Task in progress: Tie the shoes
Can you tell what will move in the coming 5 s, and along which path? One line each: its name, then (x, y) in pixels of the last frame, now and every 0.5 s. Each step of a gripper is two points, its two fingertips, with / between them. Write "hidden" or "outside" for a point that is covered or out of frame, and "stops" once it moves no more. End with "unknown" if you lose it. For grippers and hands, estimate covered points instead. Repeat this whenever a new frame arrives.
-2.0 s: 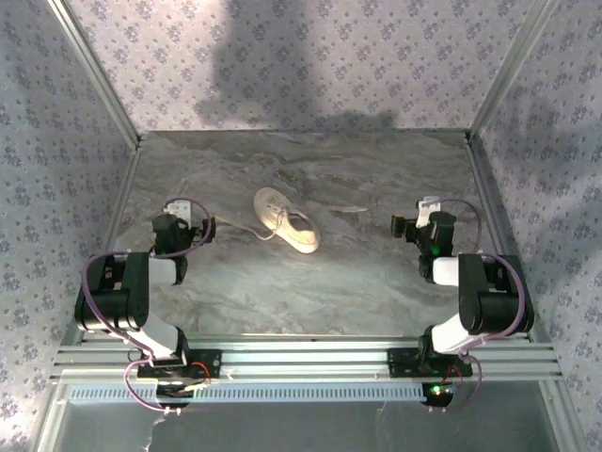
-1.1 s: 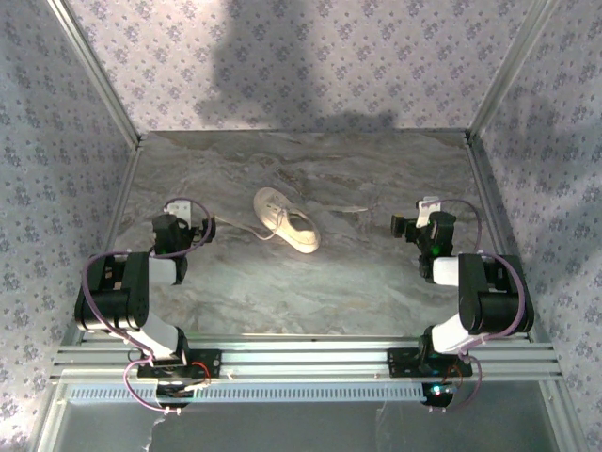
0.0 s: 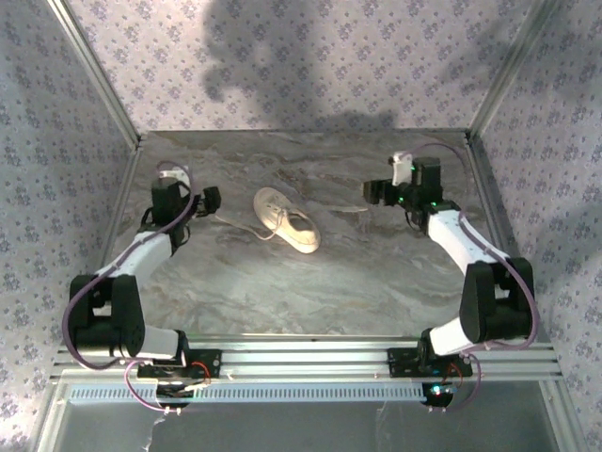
beige canvas shoe: (287, 220) (287, 220) (284, 229) (280, 243) stops
beige shoelace: (283, 218) (283, 218) (281, 224) (279, 234) (279, 235) (279, 235) (291, 226) (311, 232) (311, 238) stops
robot's left gripper: (185, 196)/(213, 191) (240, 211)/(264, 207) (243, 212)/(267, 208) (232, 215)/(258, 207) (226, 233)/(246, 226) (231, 229)/(232, 229) (265, 191)/(266, 191) (342, 233)/(342, 233) (328, 222)/(337, 234) (310, 212)/(321, 225) (275, 211)/(288, 220)
robot's right gripper: (366, 185)/(390, 182) (300, 215)/(316, 210) (299, 232)/(300, 232) (287, 245)/(302, 246) (322, 218)/(342, 223) (323, 218)/(345, 224) (343, 224)/(343, 224) (340, 205)/(340, 205) (339, 201)/(353, 205) (346, 209)/(350, 210) (343, 202)/(343, 202)

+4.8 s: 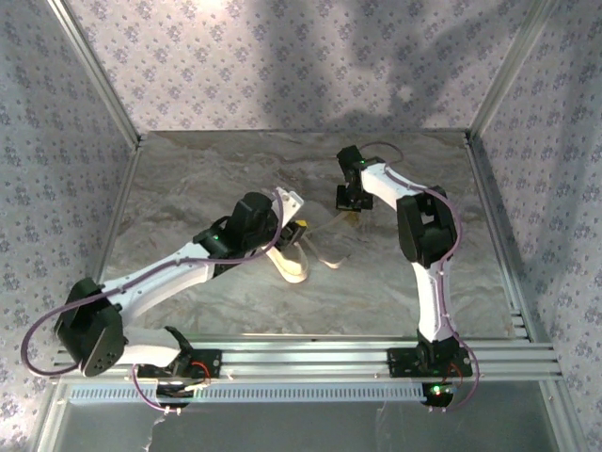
beige shoelace: (311, 238) (304, 237) (297, 244) (291, 247) (291, 250) (293, 251) (293, 251) (293, 250) (296, 244) stops
robot's left gripper: (290, 211)/(303, 222) (256, 218)/(269, 222) (230, 230)/(242, 228) (222, 245)/(236, 243) (222, 271)/(234, 266) (232, 270)/(243, 260) (204, 279)/(214, 266) (203, 280)/(213, 268) (209, 243)/(221, 236) (264, 225)/(275, 231) (280, 221)/(290, 225)
robot's right gripper: (349, 209)/(349, 209) (316, 187)/(316, 187) (274, 262)/(274, 262) (261, 263)/(261, 263) (265, 252)/(271, 246) (283, 279)/(287, 265) (274, 299)/(269, 281) (269, 288)/(269, 288) (271, 236)/(271, 236) (281, 217)/(281, 217) (283, 210)/(283, 210)

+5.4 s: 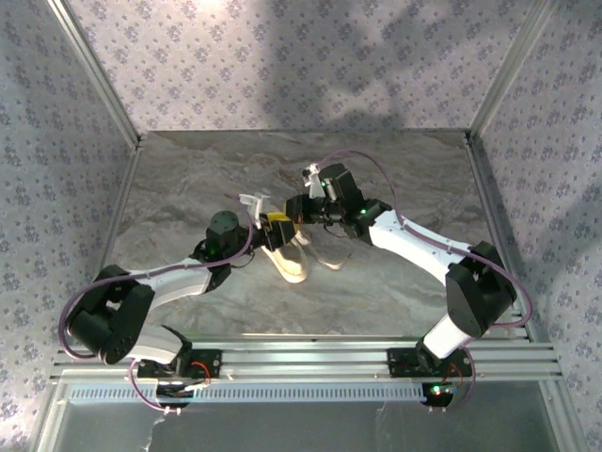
robot's left gripper: (289, 217)/(298, 221) (288, 224)/(288, 224) (275, 252)/(275, 252) (270, 250)/(270, 250) (271, 250)/(272, 250) (272, 250)/(272, 251) (276, 253)/(277, 253) (282, 253)/(283, 254) (282, 250)/(282, 250) (284, 238)/(285, 238) (284, 238)/(285, 238)
robot's right gripper: (285, 208)/(285, 208) (287, 206)/(296, 206) (295, 221)/(302, 216) (284, 231)/(287, 227) (290, 235)/(292, 231) (289, 234)/(289, 234) (287, 227)/(287, 227) (286, 228)/(286, 228) (286, 227)/(286, 227) (288, 223)/(292, 219) (288, 211)/(297, 211)

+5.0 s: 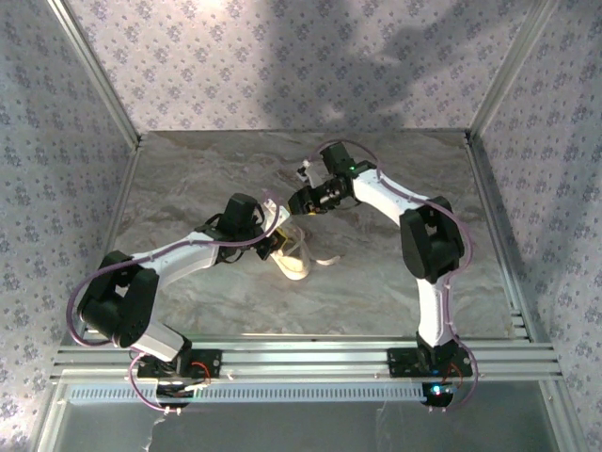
robot's left gripper: (284, 238)/(285, 238) (285, 238)/(285, 238) (283, 238)/(284, 240) (283, 239)/(283, 239) (284, 238)/(285, 238) (281, 235)/(282, 236) (278, 234)/(278, 234) (278, 234)/(279, 235) (278, 235)/(279, 235) (275, 233)/(280, 237) (267, 225)/(275, 232)
robot's right gripper: (288, 212)/(296, 212) (280, 220)/(284, 221) (282, 214)/(282, 214) (284, 206)/(287, 206) (286, 217)/(290, 218) (283, 224)/(287, 224) (283, 226)/(291, 227) (282, 222)/(290, 223) (284, 220)/(284, 220) (283, 211)/(283, 211) (280, 205)/(280, 205)

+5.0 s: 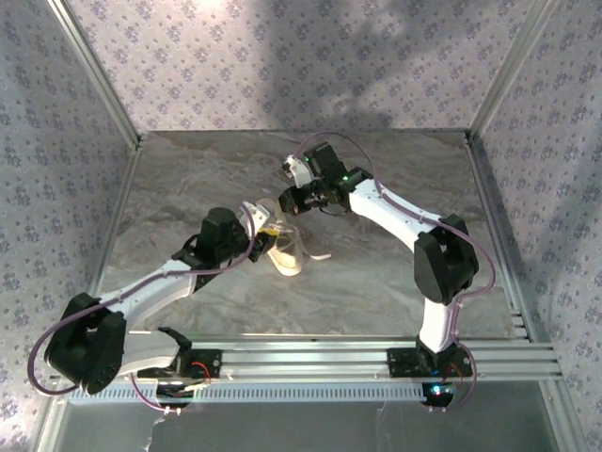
beige shoelace: (291, 233) (289, 232) (289, 232) (287, 232) (285, 231) (282, 230) (281, 227) (281, 225) (281, 225) (281, 228) (282, 231)
robot's left gripper: (267, 226)/(275, 233) (264, 211)/(274, 218) (277, 212)/(280, 214) (274, 205)/(274, 205) (266, 207)/(266, 208) (256, 210)/(257, 210) (212, 211)/(213, 211) (190, 236)/(191, 236) (191, 247)/(191, 247) (191, 254)/(191, 254) (187, 256)/(188, 256)
robot's right gripper: (280, 205)/(280, 205) (278, 201)/(278, 201) (273, 201)/(273, 201) (295, 206)/(303, 199) (316, 263)/(325, 251) (324, 254)/(324, 254) (353, 228)/(353, 228) (363, 205)/(363, 205) (381, 204)/(381, 204) (388, 208)/(388, 208) (388, 209)/(388, 209)

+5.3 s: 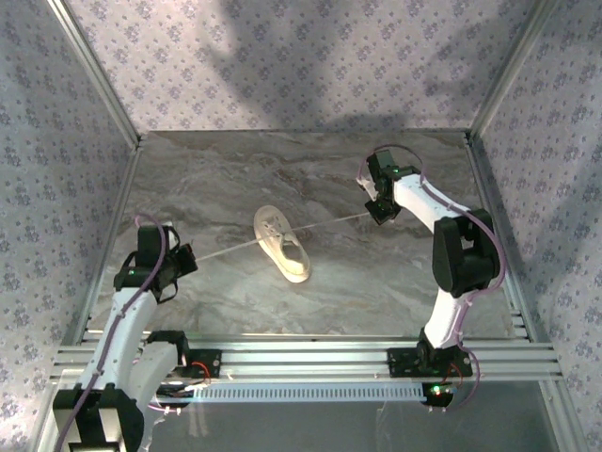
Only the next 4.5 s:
beige shoelace: (282, 233) (280, 234) (278, 237) (272, 236) (263, 234) (264, 234) (264, 234) (267, 234) (272, 235) (278, 235)
robot's left gripper: (186, 258)/(187, 258) (182, 262)/(192, 258) (179, 246)/(196, 243) (165, 227)/(193, 225) (163, 237)/(184, 227) (174, 243)/(191, 232) (176, 240)/(192, 228) (168, 238)/(186, 224) (187, 218)/(204, 214) (229, 226)/(246, 231)
robot's right gripper: (386, 212)/(386, 212) (369, 226)/(373, 224) (349, 229)/(360, 222) (314, 257)/(322, 252) (299, 269)/(305, 264) (282, 235)/(291, 225) (240, 247)/(246, 232) (260, 231)/(260, 231) (260, 231)/(260, 231) (257, 226)/(257, 226)

